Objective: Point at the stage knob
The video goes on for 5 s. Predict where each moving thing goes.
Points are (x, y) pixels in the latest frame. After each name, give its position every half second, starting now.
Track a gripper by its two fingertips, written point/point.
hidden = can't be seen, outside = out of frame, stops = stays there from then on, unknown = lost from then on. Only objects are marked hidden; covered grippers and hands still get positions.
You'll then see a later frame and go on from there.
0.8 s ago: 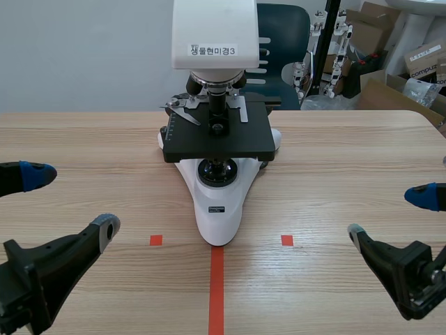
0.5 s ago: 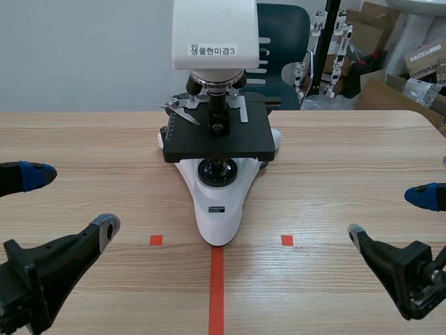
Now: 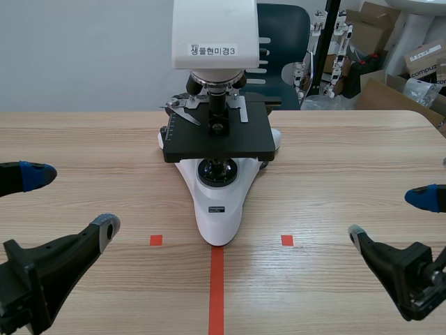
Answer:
robot's right gripper: (365, 232)/(418, 199) (404, 209)/outside (379, 185)/(422, 155) (335, 172)/(368, 137) (341, 133)/(361, 117) (308, 132)/(309, 131) (289, 148)/(289, 148) (295, 164)/(295, 164) (298, 169)/(298, 169) stops

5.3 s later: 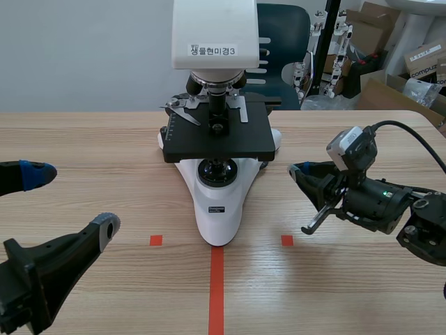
robot's right gripper: (298, 168)/(298, 168) (298, 168)/(298, 168) (298, 168)/(298, 168) (298, 168)/(298, 168) (298, 168)/(299, 168) (357, 171)/(377, 152) (381, 176)/(410, 154) (355, 176)/(395, 154) (331, 200)/(401, 151) (333, 214)/(406, 171) (340, 211)/(414, 169)

